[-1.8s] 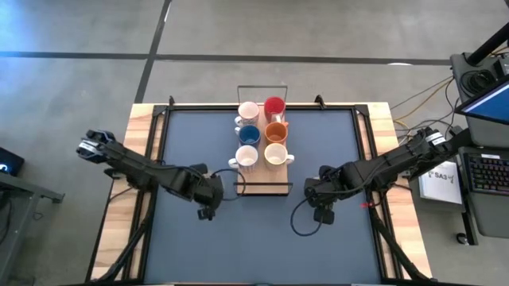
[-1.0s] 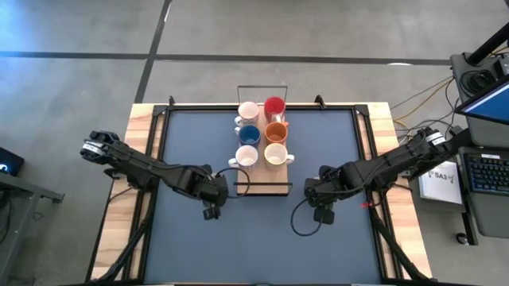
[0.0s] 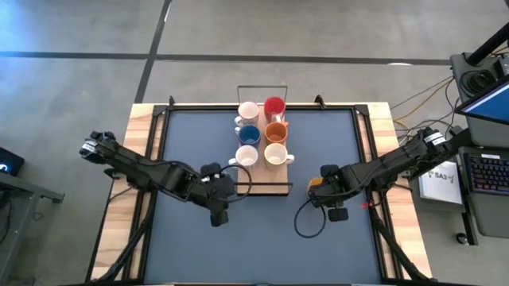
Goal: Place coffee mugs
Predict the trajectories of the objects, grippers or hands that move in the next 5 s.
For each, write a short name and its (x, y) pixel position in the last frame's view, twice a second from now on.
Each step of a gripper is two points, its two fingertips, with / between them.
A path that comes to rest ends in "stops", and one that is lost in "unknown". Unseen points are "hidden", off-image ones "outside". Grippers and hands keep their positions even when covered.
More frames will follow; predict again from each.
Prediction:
white mug with yellow-orange interior: (320, 187) (320, 185) (306, 180) hidden hidden hidden hidden hidden (281, 177) (278, 177) (276, 178)
robot's left gripper: (233, 193)/(234, 200) (230, 188)/(233, 195) (229, 188)/(231, 196) (226, 188)/(228, 195) (221, 188)/(224, 196) (218, 193)/(220, 200) stops
robot's right gripper: (326, 201)/(325, 196) (326, 199)/(326, 199) (313, 193)/(313, 193) (303, 184)/(303, 184) (295, 185)/(295, 185) (290, 187)/(290, 187) (288, 188)/(288, 188) (288, 187)/(288, 187) (291, 185)/(291, 185) (286, 186)/(286, 186) (285, 186)/(285, 186)

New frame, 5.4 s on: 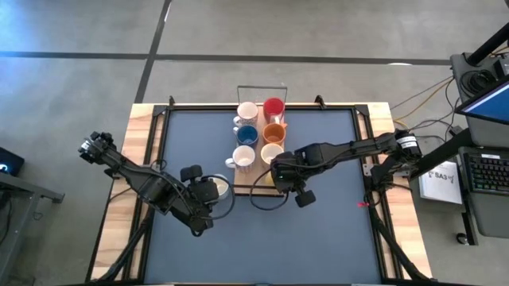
robot's left gripper: (215, 194)/(217, 201) (215, 194)/(217, 201) (215, 194)/(217, 201) (215, 194)/(217, 201) (215, 194)/(217, 201) (212, 195)/(215, 203) (213, 194)/(215, 201) (217, 190)/(217, 197) (217, 195)/(217, 195) (216, 193)/(216, 193) (221, 187)/(221, 187)
robot's right gripper: (285, 186)/(285, 186) (285, 187)/(285, 187) (285, 188)/(283, 185) (281, 187)/(280, 185) (279, 186)/(278, 184) (290, 178)/(290, 176) (299, 188)/(299, 186) (303, 197)/(302, 195) stops

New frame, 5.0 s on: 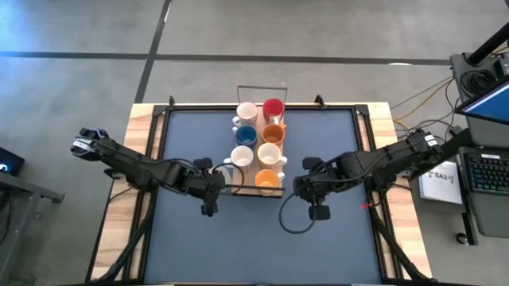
plain white mug: (221, 179) (226, 176) (231, 175) (236, 175) (238, 175) (242, 177) (244, 177) stops
robot's left gripper: (221, 187)/(221, 187) (223, 185)/(223, 185) (228, 183)/(228, 183) (235, 185)/(235, 185) (237, 185)/(237, 185) (241, 186)/(241, 186) (247, 187)/(247, 187) stops

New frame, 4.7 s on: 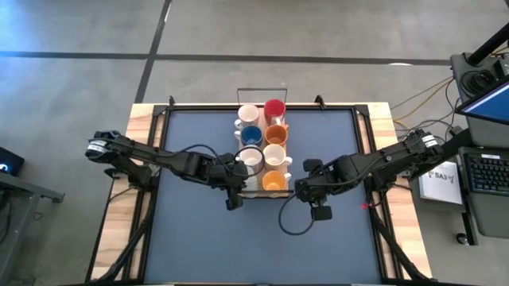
robot's left gripper: (244, 188)/(245, 189) (246, 189)/(246, 190) (247, 189)/(248, 193) (248, 191)/(249, 193) (250, 194)/(250, 195) (252, 195)/(253, 197) (254, 195)/(255, 197) (254, 191)/(254, 192) (247, 186)/(248, 188) (228, 169)/(229, 170) (201, 161)/(202, 162)
robot's right gripper: (305, 196)/(305, 194) (305, 196)/(305, 194) (305, 196)/(305, 194) (305, 196)/(305, 194) (305, 196)/(305, 194) (305, 196)/(305, 194) (305, 196)/(305, 194) (305, 196)/(305, 194) (306, 196)/(305, 194) (308, 188)/(308, 186) (318, 185)/(318, 183)

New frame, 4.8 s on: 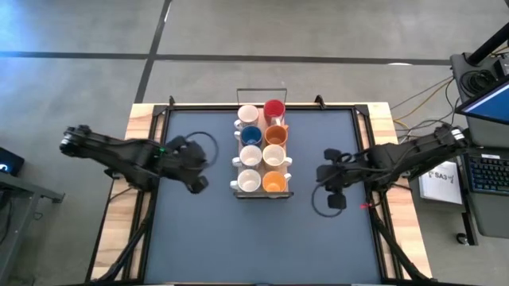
robot's left gripper: (210, 163)/(211, 165) (197, 160)/(198, 161) (200, 162)/(201, 163) (204, 167)/(205, 169) (207, 177)/(207, 179) (208, 180)/(208, 182) (205, 174)/(205, 176) stops

